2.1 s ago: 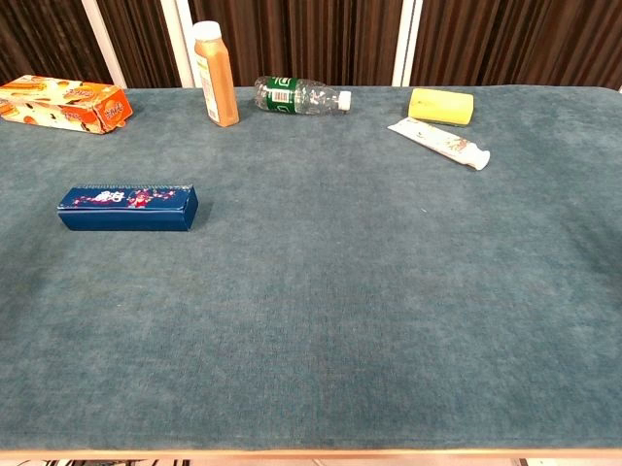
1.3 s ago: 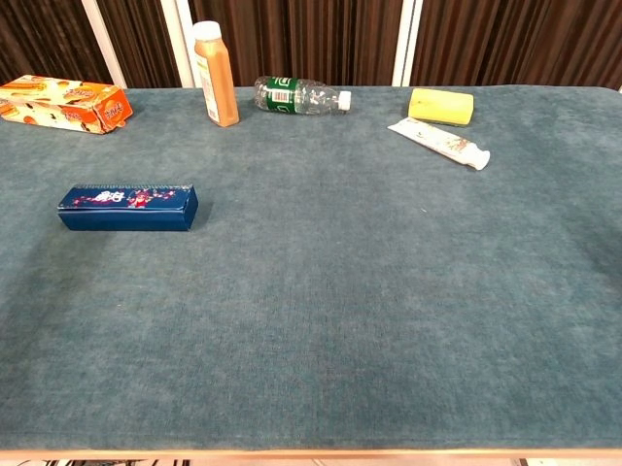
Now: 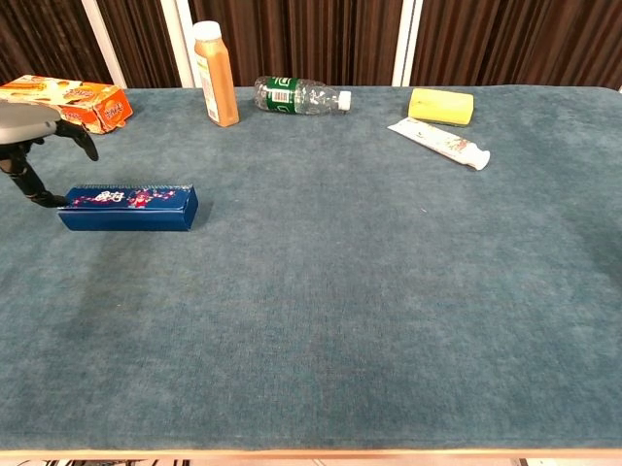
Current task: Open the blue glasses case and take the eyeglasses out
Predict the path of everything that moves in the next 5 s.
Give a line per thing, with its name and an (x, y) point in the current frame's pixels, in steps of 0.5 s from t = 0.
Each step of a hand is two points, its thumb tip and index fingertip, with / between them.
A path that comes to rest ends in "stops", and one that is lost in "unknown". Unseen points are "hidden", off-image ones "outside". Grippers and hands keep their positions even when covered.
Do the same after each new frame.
blue glasses case: (128, 208) (128, 208) (130, 207) (132, 207) (135, 206) (141, 209) (143, 212) (143, 209) (148, 204) (148, 201) (150, 197)
left robot hand: (68, 202)/(96, 159) (87, 212)/(113, 179) (89, 210)/(114, 179) (94, 207)/(117, 181) (97, 203)/(118, 180) (102, 207)/(124, 183) (103, 209)/(125, 186) (107, 203)/(127, 181) (121, 196)/(137, 175) (122, 192)/(135, 170) (121, 176)/(133, 149)

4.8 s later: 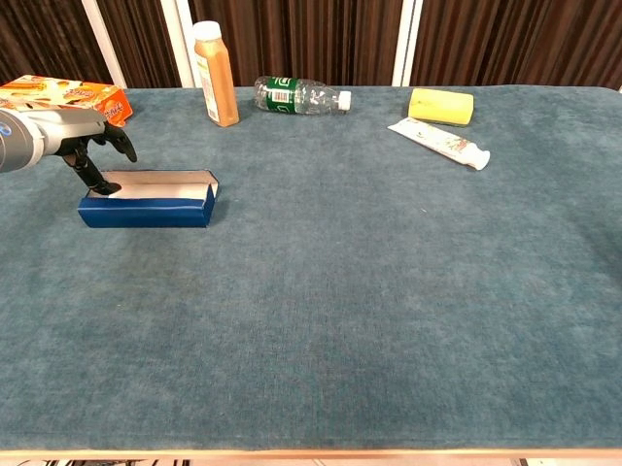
blue glasses case: (149, 199) (153, 193) (154, 194) (155, 195) (155, 196) (153, 197) (144, 206) (135, 233) (131, 255) stops
left robot hand: (121, 187)/(134, 161) (121, 159)/(132, 130) (87, 163)/(105, 130) (54, 186)/(82, 150) (59, 217)/(91, 183) (65, 231)/(96, 198) (56, 259)/(92, 221) (87, 289)/(131, 249) (132, 271)/(176, 235) (153, 220)/(189, 186) (167, 217)/(199, 182)

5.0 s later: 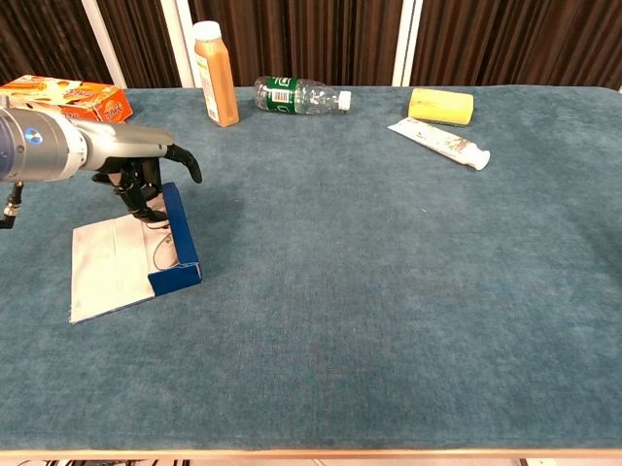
blue glasses case: (133, 255) (127, 260) (100, 286) (104, 289) (104, 289) (104, 289) (104, 289) (102, 290) (97, 283) (95, 251) (90, 223)
wire-rimmed eyeglasses: (165, 236) (159, 239) (115, 253) (107, 254) (107, 254) (107, 254) (107, 254) (106, 254) (106, 248) (104, 216) (99, 197)
left robot hand: (167, 217)/(199, 182) (139, 227)/(172, 196) (40, 254)/(84, 224) (15, 250)/(60, 217) (52, 223)/(70, 203) (85, 234)/(94, 217) (97, 240)/(105, 224) (100, 240)/(108, 228) (102, 232)/(111, 221) (100, 201)/(109, 189) (92, 177)/(103, 162)

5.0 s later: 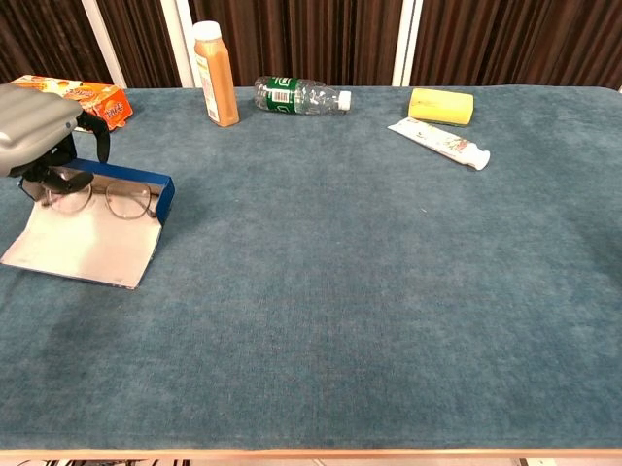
blue glasses case: (90, 223) (85, 233) (77, 231) stops
wire-rimmed eyeglasses: (99, 197) (86, 260) (78, 251) (78, 251) (78, 251) (78, 251) (76, 251) (71, 252) (82, 238) (146, 225) (209, 239)
left robot hand: (92, 177)/(103, 162) (84, 187)/(94, 174) (55, 211)/(79, 144) (61, 204)/(71, 181) (59, 238)/(67, 221) (68, 245)/(74, 231) (71, 245)/(75, 236) (72, 245)/(74, 241) (80, 231)/(82, 229) (144, 219)/(148, 214) (193, 246)/(211, 209)

